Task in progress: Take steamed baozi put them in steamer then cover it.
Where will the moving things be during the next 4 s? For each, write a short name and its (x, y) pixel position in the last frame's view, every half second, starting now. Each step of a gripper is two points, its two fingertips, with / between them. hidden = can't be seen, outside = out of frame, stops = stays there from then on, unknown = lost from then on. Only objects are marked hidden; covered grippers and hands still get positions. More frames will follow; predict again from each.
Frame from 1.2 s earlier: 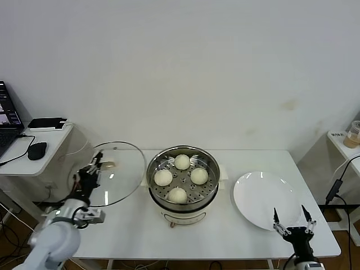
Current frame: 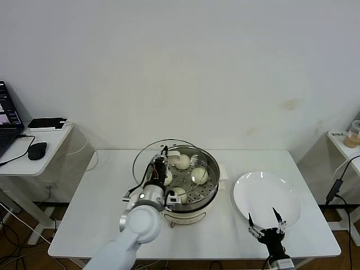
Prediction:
glass lid with cream handle: (170, 168) (180, 172) (183, 174) stops
robot's left gripper: (165, 147)/(166, 149) (179, 151)/(179, 152) (183, 154)/(183, 155) (182, 154)/(182, 156) (182, 153)/(182, 157) (179, 152)/(181, 165) (154, 154)/(166, 171) (107, 181)/(134, 188) (93, 211)/(119, 211)
robot's right gripper: (276, 210)/(252, 213) (273, 211)/(250, 215) (272, 211)/(249, 216) (271, 212)/(248, 216) (271, 212)/(248, 217) (272, 214)/(249, 219) (274, 216)/(251, 222) (271, 220)/(248, 226) (272, 223)/(250, 229)

